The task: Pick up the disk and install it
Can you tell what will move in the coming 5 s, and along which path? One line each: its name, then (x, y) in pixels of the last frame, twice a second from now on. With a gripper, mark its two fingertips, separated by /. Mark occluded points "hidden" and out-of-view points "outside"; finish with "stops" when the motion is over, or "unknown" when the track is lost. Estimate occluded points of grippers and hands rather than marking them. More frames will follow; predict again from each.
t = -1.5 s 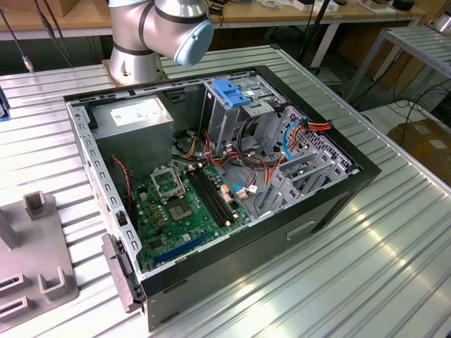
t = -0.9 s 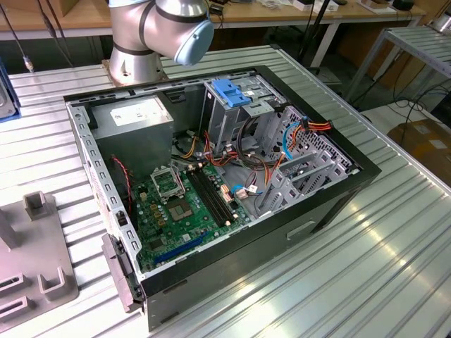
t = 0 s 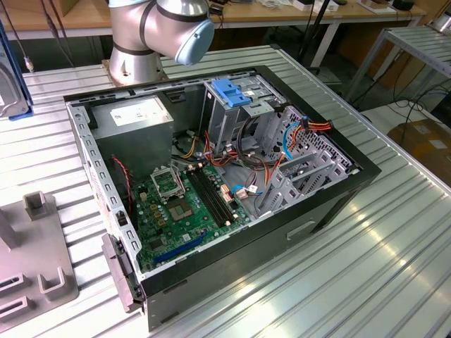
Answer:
hard disk in blue caddy: (0, 56) (0, 55) (0, 54) (0, 53) (2, 52) (6, 52) (15, 51) (25, 50) (35, 49) (52, 48) (68, 49)
gripper: outside outside outside outside outside outside outside outside outside (11, 21)/(14, 33) (34, 21)/(38, 33)

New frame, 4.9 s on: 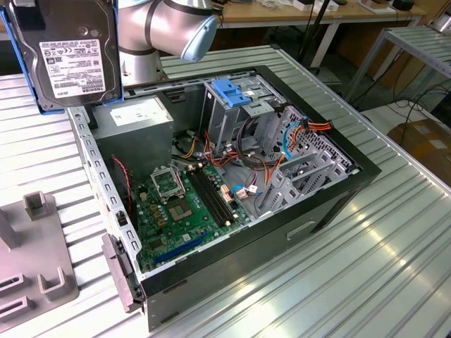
hard disk in blue caddy: (66, 48) (75, 52) (84, 54) (98, 53) (112, 53) (123, 57) (135, 59) (147, 59) (159, 58) (167, 61) (171, 62)
gripper: (32, 20)/(36, 32) (40, 26)/(44, 38) (52, 28)/(57, 40) (71, 26)/(76, 39) (86, 26)/(92, 38) (95, 33)/(101, 45) (112, 33)/(119, 45) (130, 33)/(137, 45) (136, 34)/(144, 46) (144, 38)/(152, 49) (146, 38)/(154, 49)

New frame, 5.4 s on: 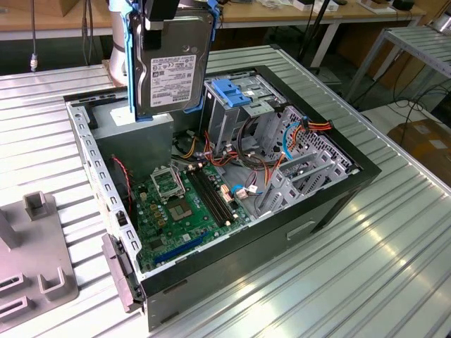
hard disk in blue caddy: (171, 62) (171, 62) (172, 63) (175, 67) (177, 70) (180, 72) (184, 75) (192, 75) (200, 75) (205, 79) (209, 83)
gripper: (146, 38)/(154, 49) (146, 38)/(154, 49) (147, 39)/(155, 51) (150, 42)/(158, 54) (152, 45)/(160, 57) (154, 48)/(162, 60) (156, 50)/(165, 63) (167, 50)/(176, 62) (177, 52)/(186, 64) (181, 57)/(191, 70) (185, 60)/(195, 73)

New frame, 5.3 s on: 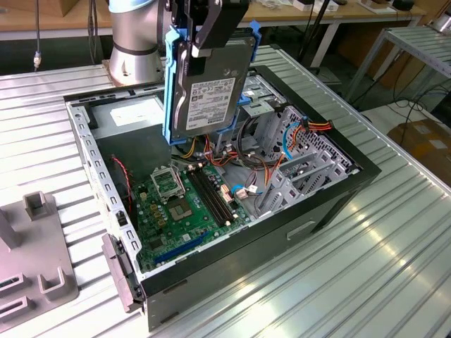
hard disk in blue caddy: (211, 86) (217, 86) (226, 86) (236, 86) (242, 88) (246, 92) (250, 96) (255, 101) (257, 103) (260, 105) (262, 107)
gripper: (187, 61)/(197, 74) (195, 62)/(205, 75) (207, 62)/(217, 75) (216, 62)/(226, 74) (221, 64)/(232, 77) (224, 67)/(235, 80) (229, 73)/(241, 86) (233, 77)/(245, 91) stops

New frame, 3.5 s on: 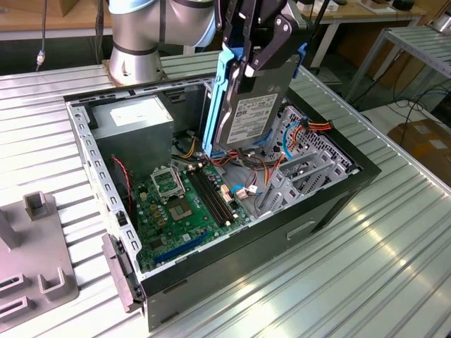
hard disk in blue caddy: (255, 101) (257, 103) (260, 105) (262, 107) (264, 109) (279, 109) (289, 113) (298, 116) (309, 114) (320, 115) (329, 117)
gripper: (233, 77)/(245, 91) (235, 79)/(247, 92) (235, 79)/(247, 93) (235, 79)/(247, 93) (239, 82)/(252, 96) (262, 85)/(274, 98) (272, 89)/(285, 102) (283, 92)/(296, 105) (294, 91)/(307, 104) (305, 95)/(318, 108) (317, 94)/(330, 106)

